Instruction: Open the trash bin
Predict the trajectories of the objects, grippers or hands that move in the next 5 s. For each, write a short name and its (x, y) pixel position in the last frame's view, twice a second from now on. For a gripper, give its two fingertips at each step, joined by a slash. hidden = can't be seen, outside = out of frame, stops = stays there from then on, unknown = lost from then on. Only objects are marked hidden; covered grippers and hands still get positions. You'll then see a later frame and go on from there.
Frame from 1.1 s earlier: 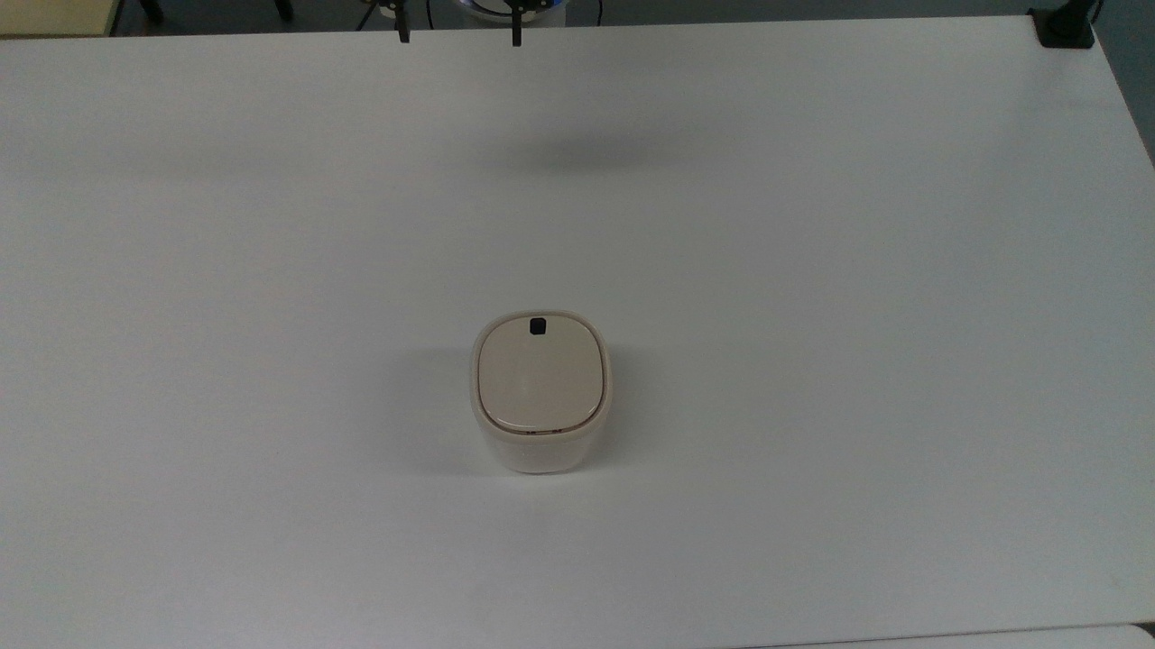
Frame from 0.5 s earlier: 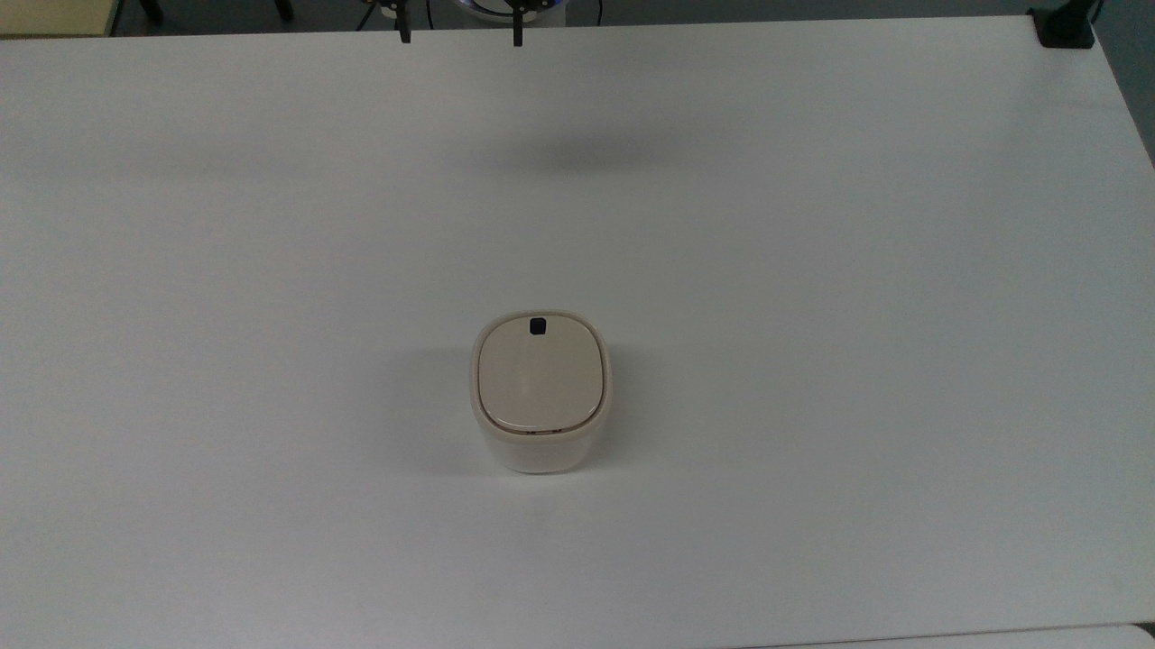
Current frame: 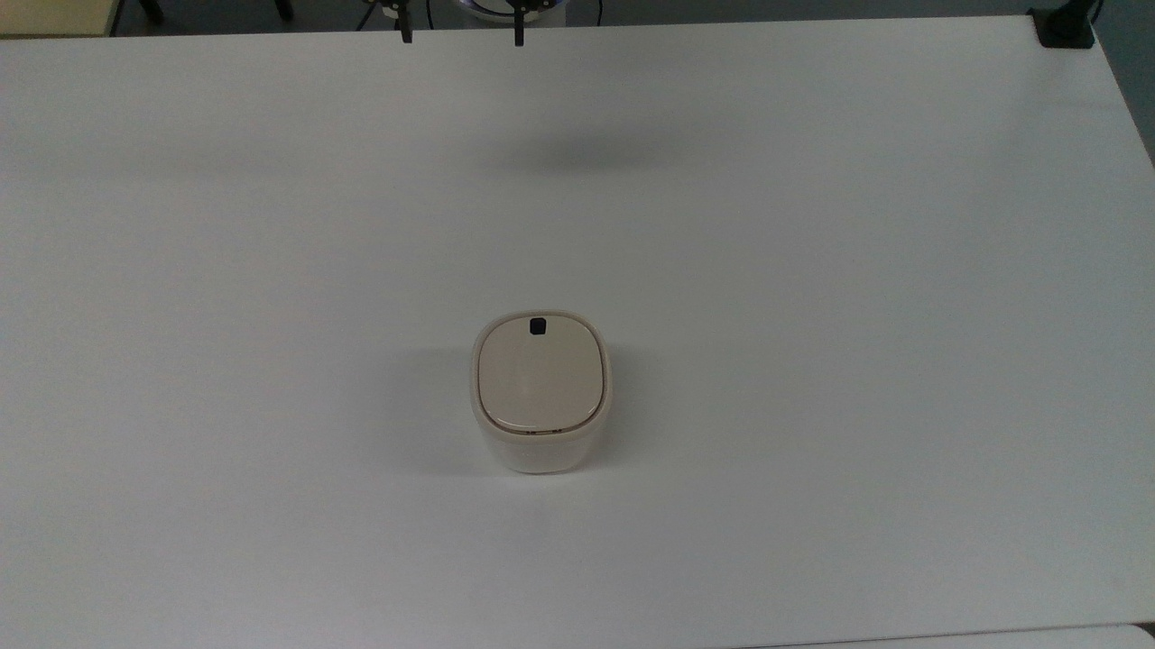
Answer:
gripper: (414, 36)/(515, 39) (418, 35)/(518, 38) (420, 35)/(520, 38) (421, 35)/(521, 38) (416, 30)/(518, 33) (407, 54)/(512, 58) (417, 143)/(492, 154) (502, 231)/(503, 231) (523, 294)/(524, 294) (532, 321)/(533, 322) (538, 335)/(539, 336)

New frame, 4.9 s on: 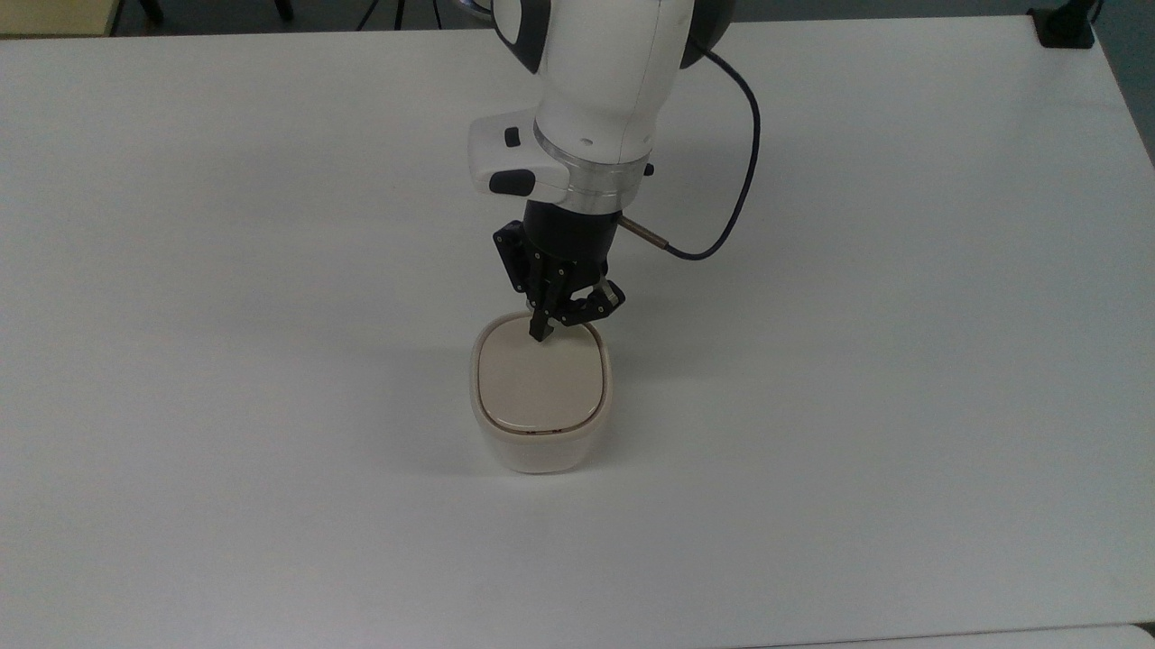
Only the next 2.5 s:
gripper: (539, 333)/(540, 333) (536, 340)/(537, 340) (535, 335)/(536, 336) (514, 279)/(515, 280) (483, 154)/(484, 154) (472, 12)/(473, 13)

